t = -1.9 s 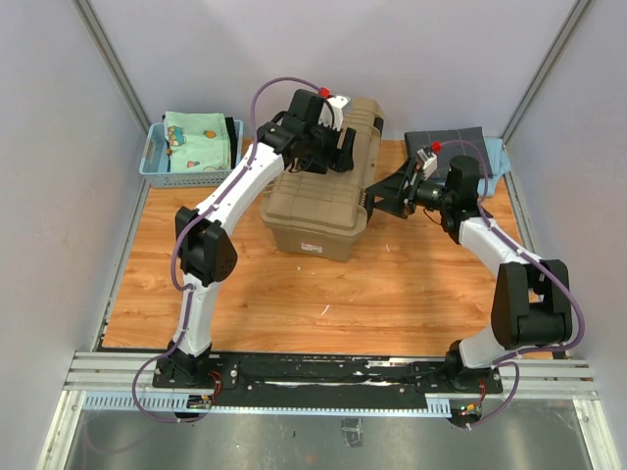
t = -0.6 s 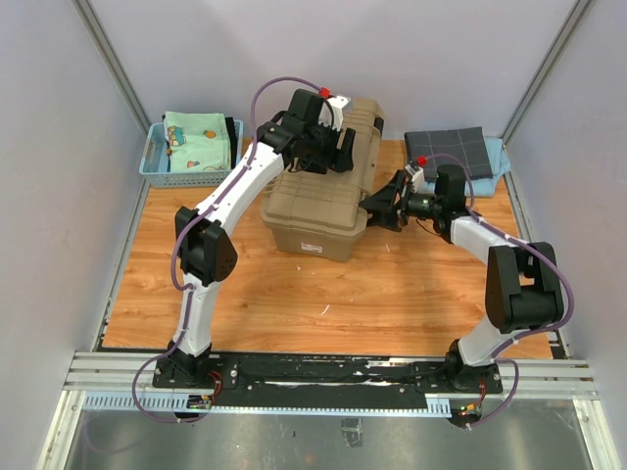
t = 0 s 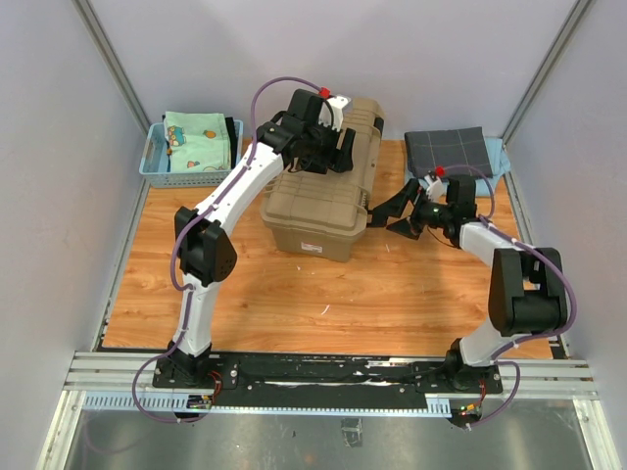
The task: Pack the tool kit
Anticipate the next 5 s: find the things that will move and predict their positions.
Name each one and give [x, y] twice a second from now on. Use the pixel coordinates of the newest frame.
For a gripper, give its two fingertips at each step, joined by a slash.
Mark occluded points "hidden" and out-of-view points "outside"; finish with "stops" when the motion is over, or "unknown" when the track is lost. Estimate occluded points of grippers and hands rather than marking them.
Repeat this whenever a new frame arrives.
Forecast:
robot's right gripper: [375, 211]/[387, 227] [369, 210]/[374, 227] [361, 206]/[359, 226] [361, 205]/[360, 227] [363, 203]/[361, 226] [363, 204]/[361, 226] [365, 208]/[362, 229] [365, 196]/[360, 209] [367, 201]/[373, 213] [370, 225]/[381, 238] [356, 224]/[368, 237]

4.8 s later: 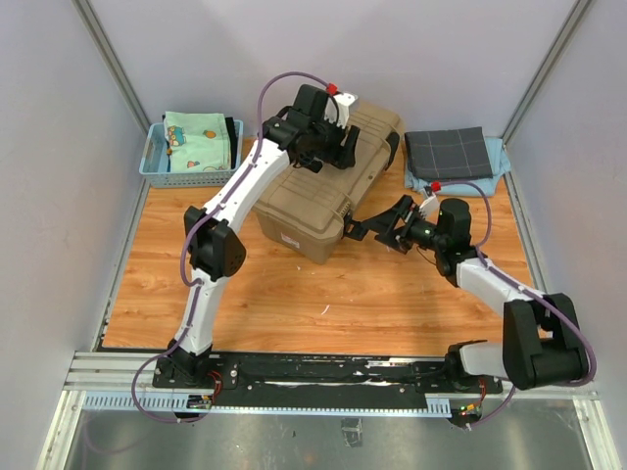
robot's right gripper: [362, 223]/[375, 236] [347, 218]/[357, 232] [338, 218]/[346, 232] [344, 217]/[349, 230] [345, 214]/[348, 226] [346, 208]/[348, 219] [342, 206]/[344, 218] [338, 204]/[341, 217] [329, 205]/[335, 218] [325, 212]/[333, 224] [330, 228]/[339, 242]

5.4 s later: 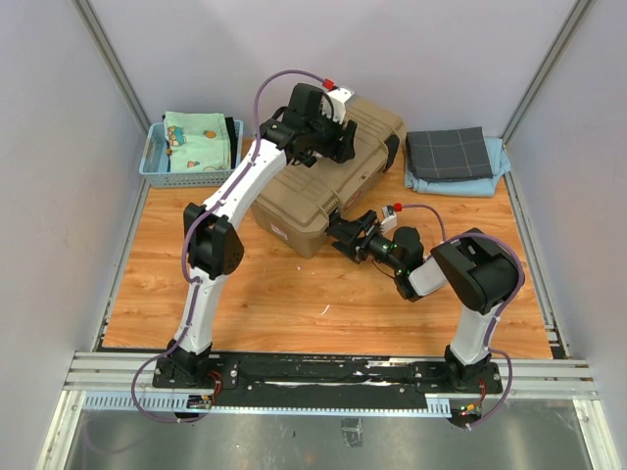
tan plastic toolbox: [325, 175] [325, 175] [324, 173] [321, 172] [316, 170] [314, 168] stops
robot's left gripper: [337, 147]/[354, 157] [336, 146]/[354, 156] [319, 139]/[337, 148] [313, 139]/[330, 148] [304, 140]/[322, 148] [295, 140]/[313, 147] stops
robot's right gripper: [327, 228]/[333, 242] [327, 227]/[333, 240] [335, 214]/[339, 225] [327, 201]/[330, 212] [320, 214]/[325, 226] [305, 216]/[310, 227] [289, 218]/[297, 231] [288, 208]/[296, 219] [289, 212]/[298, 222] stops

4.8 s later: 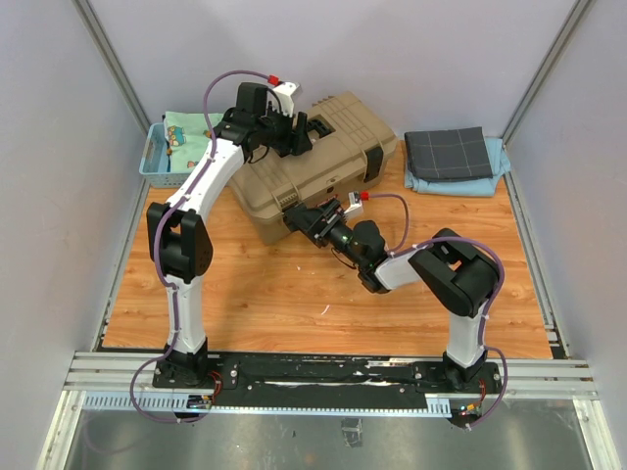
tan plastic toolbox: [311, 166] [310, 166] [309, 165] [308, 164] [306, 163] [304, 162] stops
robot's left gripper: [292, 140]/[309, 147] [291, 140]/[308, 147] [289, 139]/[306, 146] [287, 138]/[305, 145] [284, 136]/[302, 143] [282, 137]/[301, 145] [283, 143]/[300, 151] [268, 148]/[288, 156] [240, 169]/[260, 184] stops
robot's right gripper: [286, 213]/[295, 224] [285, 211]/[294, 223] [280, 209]/[290, 221] [274, 206]/[286, 219] [269, 199]/[281, 213] [267, 198]/[276, 209] stops

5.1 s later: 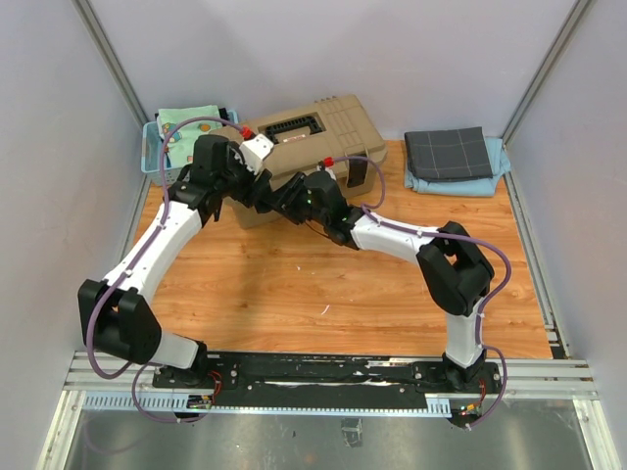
robot's left gripper: [240, 172]/[260, 188] [243, 172]/[262, 188] [243, 171]/[263, 187] [245, 168]/[265, 183] [248, 166]/[267, 181] [249, 164]/[268, 178] [250, 164]/[269, 179] [250, 166]/[268, 181] [248, 161]/[269, 177] [244, 168]/[272, 187] [241, 180]/[270, 198]
robot's right gripper: [266, 197]/[275, 205] [273, 199]/[286, 207] [275, 201]/[287, 206] [275, 210]/[282, 213] [261, 216]/[269, 218] [265, 219]/[274, 219] [266, 219]/[274, 220] [268, 218]/[276, 219] [276, 218]/[299, 219] [291, 212]/[324, 210] [299, 225]/[332, 224]

